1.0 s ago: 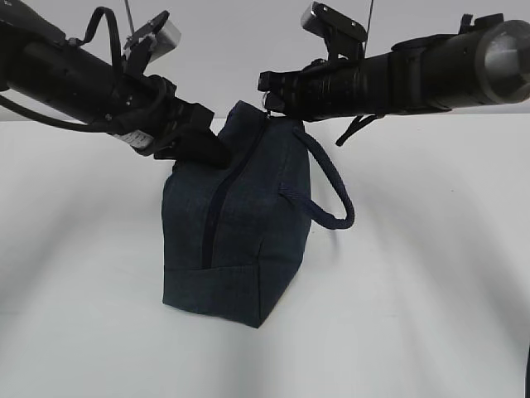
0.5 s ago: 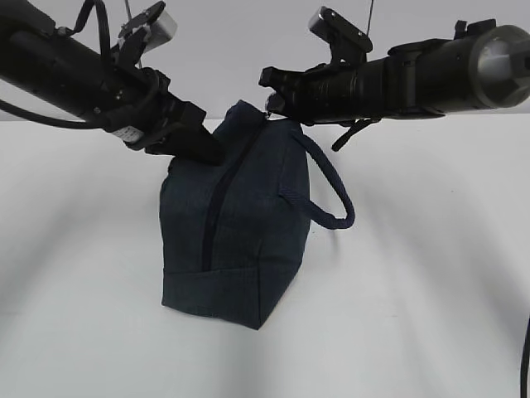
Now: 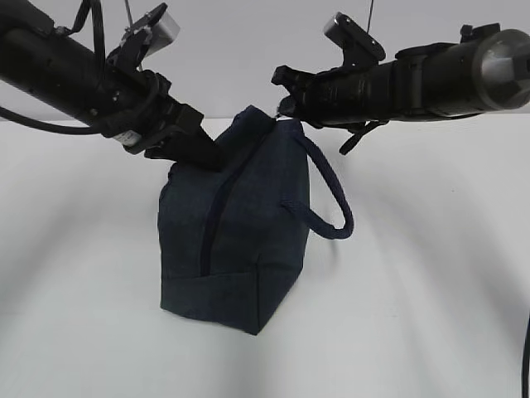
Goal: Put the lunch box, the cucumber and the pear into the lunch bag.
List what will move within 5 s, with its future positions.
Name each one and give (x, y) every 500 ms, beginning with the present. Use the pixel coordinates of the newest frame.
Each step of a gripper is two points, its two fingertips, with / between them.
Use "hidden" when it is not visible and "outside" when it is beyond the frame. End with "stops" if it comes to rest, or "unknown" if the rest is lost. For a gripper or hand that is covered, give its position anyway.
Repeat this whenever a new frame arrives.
robot's left gripper: (223, 167)/(224, 167) (223, 167)/(223, 167) (221, 161)/(221, 161) (220, 158)/(222, 158) (212, 162)/(229, 162) (136, 133)/(154, 137) (89, 124)/(108, 128) (10, 204)/(29, 209) outside outside outside
robot's right gripper: (288, 108)/(288, 108) (288, 117)/(288, 117) (291, 136)/(291, 136) (288, 139)/(290, 141) (281, 87)/(309, 96) (293, 33)/(326, 35) (355, 151)/(386, 144) outside outside outside outside

